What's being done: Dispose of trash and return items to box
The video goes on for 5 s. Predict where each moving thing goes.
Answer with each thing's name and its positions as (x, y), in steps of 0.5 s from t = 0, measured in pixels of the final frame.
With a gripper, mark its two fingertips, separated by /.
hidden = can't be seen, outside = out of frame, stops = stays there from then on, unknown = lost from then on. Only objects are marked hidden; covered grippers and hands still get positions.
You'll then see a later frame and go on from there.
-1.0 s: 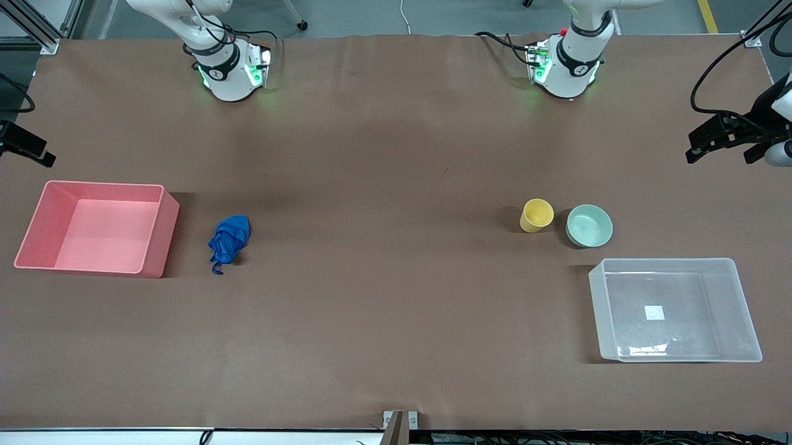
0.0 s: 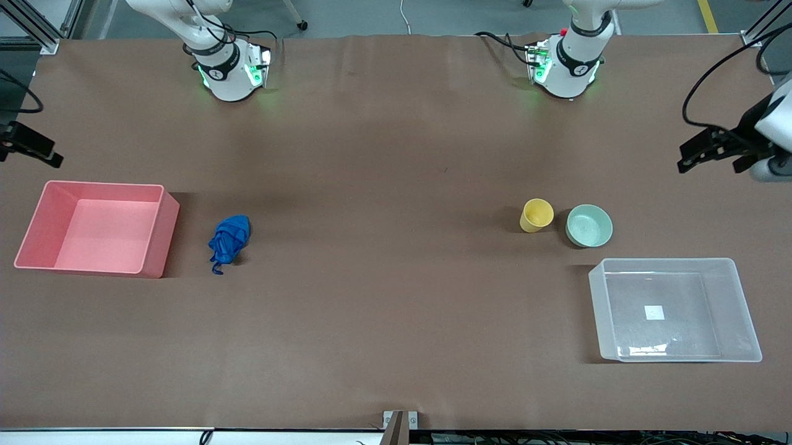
crumpled blue cloth: (229, 241) (229, 241) (229, 241) (229, 241) (223, 239) (132, 222) (114, 225) (127, 232) stops
mint green bowl: (589, 226) (589, 226) (589, 226) (589, 226) (590, 225) (599, 217) (626, 243) (644, 292) (641, 307) stops
robot's left gripper: (682, 168)/(732, 168) (637, 204)/(679, 204) (598, 220)/(632, 219) (597, 229)/(629, 229) (597, 227)/(612, 226) (612, 223)/(614, 223) (648, 241)/(650, 241) (664, 302)/(666, 302) (659, 309)/(660, 309) (654, 312)/(661, 312) (682, 315)/(714, 314)
robot's right gripper: (7, 157)/(58, 163) (136, 207)/(178, 211) (201, 239)/(234, 240) (213, 243)/(235, 243) (219, 242)/(223, 242) (118, 220)/(123, 221) (86, 221)/(91, 221) (106, 233)/(121, 233) (24, 219)/(66, 224) (23, 183)/(69, 193) (4, 161)/(55, 168)

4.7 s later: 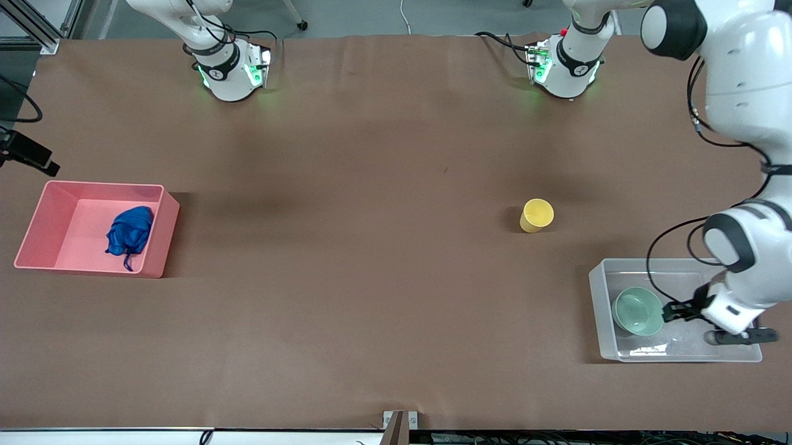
yellow cup: (536, 215) (536, 215) (536, 215) (536, 215) (536, 215) (541, 214) (572, 227) (634, 267) (650, 299) (643, 303) (641, 304)
robot's left gripper: (664, 319)/(681, 318) (660, 284)/(700, 285) (585, 214)/(622, 219) (550, 210)/(583, 216) (533, 219)/(557, 225) (544, 220)/(546, 220) (580, 231)/(582, 232) (663, 282)/(664, 282) (661, 307)/(662, 307) (650, 310)/(663, 311) (687, 299)/(728, 303)
robot's right gripper: (5, 164)/(55, 172) (15, 161)/(67, 167) (13, 155)/(66, 160) outside/(55, 156) outside/(54, 156) (1, 149)/(57, 152) stops

